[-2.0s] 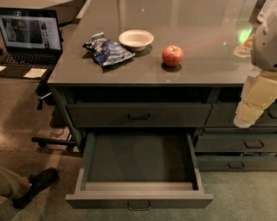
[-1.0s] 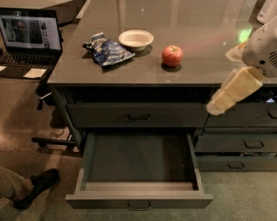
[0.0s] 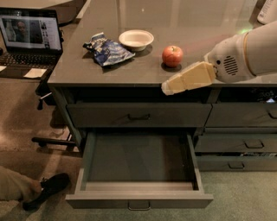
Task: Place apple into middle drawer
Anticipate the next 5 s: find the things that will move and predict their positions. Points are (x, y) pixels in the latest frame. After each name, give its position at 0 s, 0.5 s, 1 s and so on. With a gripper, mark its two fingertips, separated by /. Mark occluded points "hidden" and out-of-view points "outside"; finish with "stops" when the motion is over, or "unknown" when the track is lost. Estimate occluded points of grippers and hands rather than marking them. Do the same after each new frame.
robot gripper with yellow fingers: (164, 89)/(205, 59) (166, 87)/(207, 58) (173, 77)/(208, 56) (177, 67)/(204, 54) (173, 62)/(194, 50) (168, 58)/(184, 47) (162, 58)/(177, 47) (157, 58)/(172, 47) (155, 60)/(169, 48) (153, 61)/(165, 50) (156, 58)/(164, 50)

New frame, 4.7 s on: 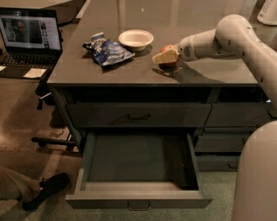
red apple: (170, 56) (172, 55) (176, 54) (185, 61) (192, 82) (193, 105) (182, 119) (174, 128) (171, 142) (167, 157) (163, 159)
robot gripper with yellow fingers: (154, 60)/(163, 51) (158, 57)/(165, 50) (163, 55)/(169, 48) (170, 63)/(178, 53) (178, 84)/(186, 73) (180, 107)/(188, 97) (170, 120)/(177, 112) (163, 129)/(170, 121) (160, 144)/(167, 135) (156, 158)/(164, 149) (152, 160)/(162, 151)

